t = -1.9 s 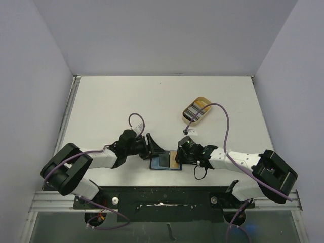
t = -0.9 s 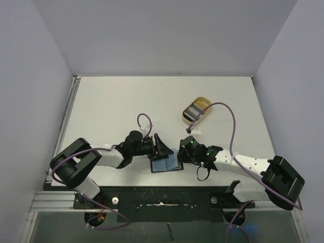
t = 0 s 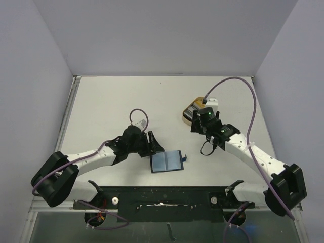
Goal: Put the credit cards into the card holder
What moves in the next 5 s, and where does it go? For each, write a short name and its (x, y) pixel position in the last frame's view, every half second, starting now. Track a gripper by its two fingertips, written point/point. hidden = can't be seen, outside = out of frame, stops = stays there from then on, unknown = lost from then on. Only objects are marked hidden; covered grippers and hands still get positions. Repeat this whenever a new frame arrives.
robot's left gripper: (157, 152)/(163, 150) (146, 161)/(154, 158) (153, 160)/(158, 158) (154, 158)/(158, 157) (155, 157)/(159, 156) stops
robot's right gripper: (195, 125)/(205, 126) (201, 110)/(211, 108) (202, 106)/(211, 103) (200, 105)/(208, 102) (196, 103)/(204, 100) (194, 104)/(202, 101) (194, 105)/(199, 103) (193, 106)/(196, 105) stops

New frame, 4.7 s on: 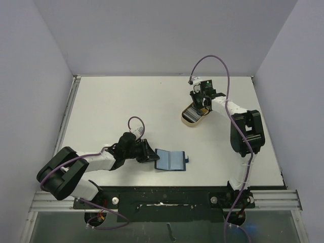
robot's left gripper: (158, 158)/(159, 158) (158, 158)/(159, 158) (158, 158)/(159, 158) (158, 158)/(159, 158) (156, 159)/(158, 158) (155, 150)/(160, 148) (162, 129)/(167, 126) (170, 117)/(174, 113) (178, 117)/(181, 114) (181, 117)/(184, 114) (183, 117)/(185, 116)
robot's right gripper: (194, 106)/(195, 106) (195, 105)/(196, 105) (196, 106)/(197, 106) (196, 110)/(197, 110) (187, 116)/(199, 109) (186, 120)/(199, 112) (189, 118)/(201, 111) (194, 114)/(204, 108) stops

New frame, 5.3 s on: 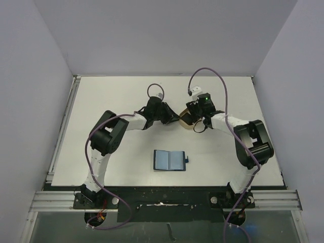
tan oval tray: (194, 114) (192, 115) (190, 116) stops
robot's left gripper: (179, 118)/(180, 117) (177, 119)/(177, 119) (175, 119)/(175, 119) (174, 120)/(175, 120) (174, 120)/(175, 120) (174, 120)/(175, 120) (174, 120)/(175, 120) (174, 121)/(175, 120) (171, 121)/(174, 120) (167, 120)/(171, 118) (167, 121)/(171, 120)
robot's right gripper: (196, 112)/(206, 107) (196, 110)/(206, 105) (194, 111)/(202, 106) (193, 111)/(204, 105) (194, 111)/(200, 107) (195, 110)/(198, 108) (195, 110)/(197, 108) (195, 110)/(196, 109) (193, 107)/(194, 107) (191, 109)/(196, 106) (188, 114)/(198, 107)

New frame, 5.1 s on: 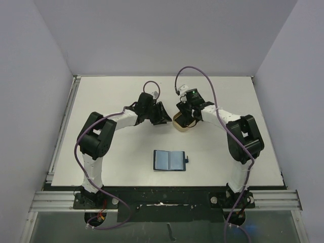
tan oval tray: (188, 117) (190, 116) (190, 115) (191, 115) (192, 113) stops
black credit card: hidden hidden hidden hidden hidden (182, 124) (176, 139) (173, 153) (172, 159) stops
robot's left gripper: (168, 121)/(171, 120) (168, 122)/(171, 120) (168, 122)/(171, 120) (168, 122)/(171, 121) (168, 123)/(171, 122) (158, 125)/(161, 123) (150, 142)/(154, 141) (153, 157)/(155, 155) (154, 156)/(154, 156) stops
robot's right gripper: (188, 113)/(198, 106) (193, 110)/(197, 107) (195, 109)/(197, 107) (195, 108)/(196, 107) (193, 106)/(193, 106) (187, 110)/(187, 110) (179, 130)/(179, 130) (174, 152)/(174, 152) (173, 158)/(174, 158) stops

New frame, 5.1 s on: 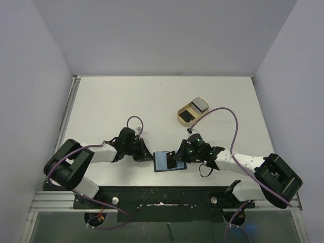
blue card holder: (170, 161) (170, 161) (172, 161) (172, 161) (172, 161) (175, 161) (175, 161) (175, 161) (173, 161) (169, 160) (162, 162)
black credit card: (171, 160) (169, 160) (166, 161) (166, 161) (166, 160) (168, 161) (170, 161) (169, 161) (167, 161) (164, 162) (159, 164)
robot's left gripper: (154, 159)/(154, 159) (155, 159)/(155, 159) (155, 160)/(155, 160) (154, 160)/(154, 160) (154, 160)/(157, 158) (160, 162)/(162, 161) (158, 161)/(158, 161) (157, 159)/(157, 159) (159, 160)/(160, 159) (159, 161)/(160, 160) (162, 158)/(164, 156)
robot's right gripper: (174, 158)/(174, 158) (171, 158)/(172, 159) (165, 160)/(168, 160) (169, 155)/(180, 156) (180, 157)/(193, 160) (185, 156)/(191, 156) (182, 146)/(184, 146) (185, 152)/(194, 152) (189, 153)/(189, 153) (178, 150)/(178, 150) (173, 151)/(173, 151)

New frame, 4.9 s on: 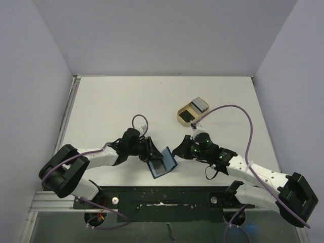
blue card holder: (162, 163) (164, 159) (164, 159) (164, 159) (166, 159) (168, 159) (172, 159) (175, 160) (172, 160) stops
robot's left gripper: (160, 158)/(163, 157) (165, 156)/(168, 154) (165, 158)/(168, 156) (165, 156)/(167, 155) (163, 157)/(165, 156) (153, 158)/(158, 156) (158, 159)/(162, 156) (162, 156)/(166, 152) (166, 153)/(169, 150) (167, 154)/(170, 151) (170, 154)/(171, 154)
robot's right gripper: (174, 152)/(174, 152) (173, 150)/(173, 150) (172, 150)/(172, 150) (174, 150)/(174, 150) (175, 151)/(175, 151) (179, 152)/(179, 152) (184, 154)/(184, 154) (183, 155)/(184, 155) (178, 157)/(178, 157) (178, 158)/(180, 158) (179, 155)/(184, 156)

